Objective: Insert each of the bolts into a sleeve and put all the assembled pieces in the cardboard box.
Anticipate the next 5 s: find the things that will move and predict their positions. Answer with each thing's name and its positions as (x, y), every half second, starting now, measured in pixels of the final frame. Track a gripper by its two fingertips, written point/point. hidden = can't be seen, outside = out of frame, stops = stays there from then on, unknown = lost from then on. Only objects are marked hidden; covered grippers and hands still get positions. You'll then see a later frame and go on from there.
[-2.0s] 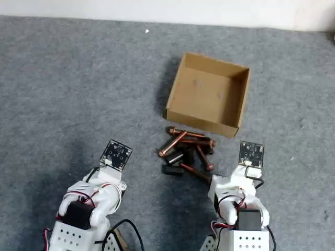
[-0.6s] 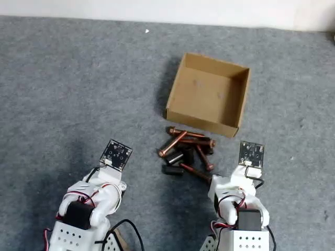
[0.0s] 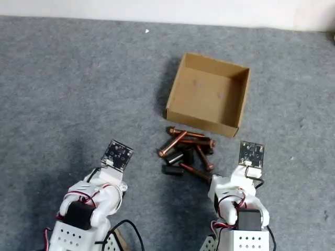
left gripper: (108, 187)/(112, 189) (101, 183)/(105, 185) (96, 182)/(100, 183) stops
right gripper: (227, 181)/(231, 182) (219, 154)/(224, 154) (205, 161)/(212, 159) (197, 164)/(206, 160) (192, 164)/(203, 159) (187, 164)/(200, 158) (193, 164)/(206, 158) (198, 163)/(211, 158) (188, 164)/(201, 158) (181, 164)/(193, 158) (189, 161)/(198, 157)

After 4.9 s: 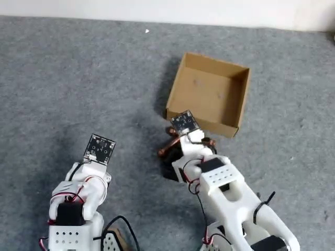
black sleeve: hidden hidden hidden hidden hidden hidden hidden (257, 150) (269, 150) stops
copper bolt: hidden (203, 156) (203, 156) (203, 156) (203, 156) (203, 156) (203, 156) (203, 156) (203, 155) (201, 152) (199, 149)
left gripper: (94, 181)/(98, 182) (94, 181)/(98, 182) (94, 181)/(98, 182) (94, 181)/(98, 182) (93, 180)/(98, 181) (108, 171)/(112, 175) (136, 162)/(140, 167) (161, 158)/(164, 167) (177, 162)/(180, 175) (180, 166)/(182, 176) (183, 171)/(184, 177)
right gripper: (181, 162)/(191, 157) (220, 158)/(230, 156) (231, 167)/(241, 165) (233, 169)/(243, 166) (235, 164)/(245, 163) (239, 157)/(249, 158) (244, 153)/(254, 155) (252, 150)/(262, 154) (263, 150)/(273, 154) stops

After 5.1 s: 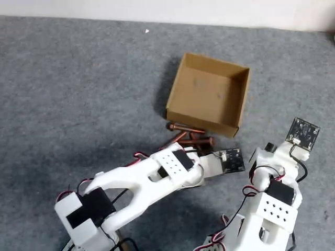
black sleeve: (269, 150) (260, 150) (238, 143) (216, 137) (193, 130) (179, 129) (168, 133) (163, 136) (163, 136) (163, 136) hidden
copper bolt: hidden hidden hidden hidden (136, 107) (142, 104) (149, 101) (158, 104) (162, 106) (162, 106) (161, 109)
left gripper: (183, 171)/(184, 177) (171, 158)/(173, 164) (153, 141)/(157, 145) (145, 127)/(150, 130) (136, 113)/(143, 115) (139, 105)/(147, 106) (147, 103)/(155, 105) (155, 106)/(163, 107) (159, 108)/(167, 109) (159, 108)/(167, 109) (157, 111)/(165, 113)
right gripper: (263, 150)/(273, 154) (254, 150)/(264, 154) (233, 144)/(243, 146) (210, 137)/(221, 137) (187, 131)/(198, 128) (173, 130)/(184, 125) (162, 136)/(173, 129) (157, 139)/(168, 132) (157, 140)/(168, 133) (157, 140)/(168, 133) (156, 142)/(166, 135)

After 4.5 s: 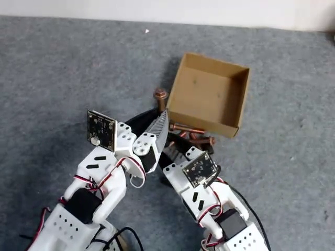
black sleeve: (163, 136) hidden hidden hidden hidden hidden hidden hidden (165, 129) (175, 124) (196, 118)
copper bolt: (162, 106) (161, 109) (160, 112) (162, 115) (163, 116) (163, 115) (163, 115) (163, 115) (163, 119) (175, 121) (197, 115)
left gripper: (159, 108)/(167, 109) (157, 111)/(165, 113) (156, 115)/(164, 116) (159, 117)/(167, 119) (159, 117)/(168, 120) (159, 116)/(168, 118) (159, 116)/(168, 118) (160, 116)/(168, 118) (160, 117)/(170, 119) (157, 124)/(183, 135) (141, 117)/(150, 120)
right gripper: (157, 140)/(168, 133) (156, 142)/(166, 135) (154, 144)/(165, 137) (158, 142)/(169, 136) (159, 141)/(170, 135) (159, 141)/(170, 134) (159, 139)/(170, 133) (160, 138)/(171, 131) (162, 127)/(174, 121) (165, 116)/(179, 112) (188, 111)/(204, 108)

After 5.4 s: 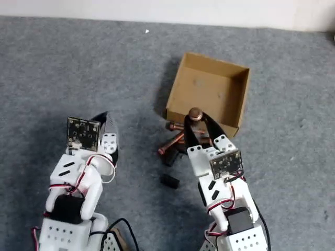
black sleeve: (195, 122) (195, 138) (208, 99) hidden hidden hidden (217, 111) stops
copper bolt: (195, 119) (195, 136) (208, 98) (211, 102) (214, 106) (216, 109) stops
left gripper: (107, 112)/(110, 112) (102, 129)/(106, 129) (104, 130)/(108, 131) (104, 131)/(108, 132) (104, 132)/(109, 133) (101, 133)/(105, 133) (93, 133)/(97, 134) (90, 133)/(94, 134) (90, 133)/(94, 134) (90, 133)/(94, 134) (94, 134)/(98, 135)
right gripper: (187, 116)/(203, 112) (188, 134)/(200, 130) (202, 99)/(214, 97) (203, 106)/(217, 104) (204, 113)/(220, 110) (191, 133)/(206, 128) (169, 166)/(181, 157) (163, 181)/(175, 171) (165, 184)/(174, 175) (169, 178)/(176, 171) (190, 144)/(199, 140)

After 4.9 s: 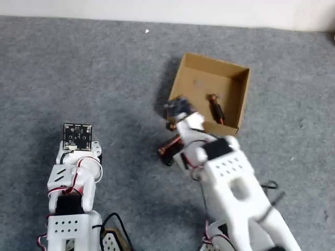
black sleeve: hidden hidden (241, 116) (257, 115) (266, 116) stops
copper bolt: (172, 143) (172, 143) (172, 143) (172, 143) hidden hidden hidden (150, 131) (138, 132) (130, 132) (130, 132)
left gripper: (90, 133)/(94, 134) (113, 136)/(117, 138) (138, 137)/(144, 142) (159, 137)/(168, 146) (166, 138)/(176, 146) (168, 139)/(176, 147) (170, 138)/(176, 144) (157, 131)/(163, 134) (134, 131)/(139, 128) (125, 133)/(129, 129) (125, 134)/(127, 128)
right gripper: (184, 148)/(193, 143) (212, 130)/(222, 129) (235, 117)/(246, 120) (250, 115)/(261, 120) (259, 116)/(269, 122) stops

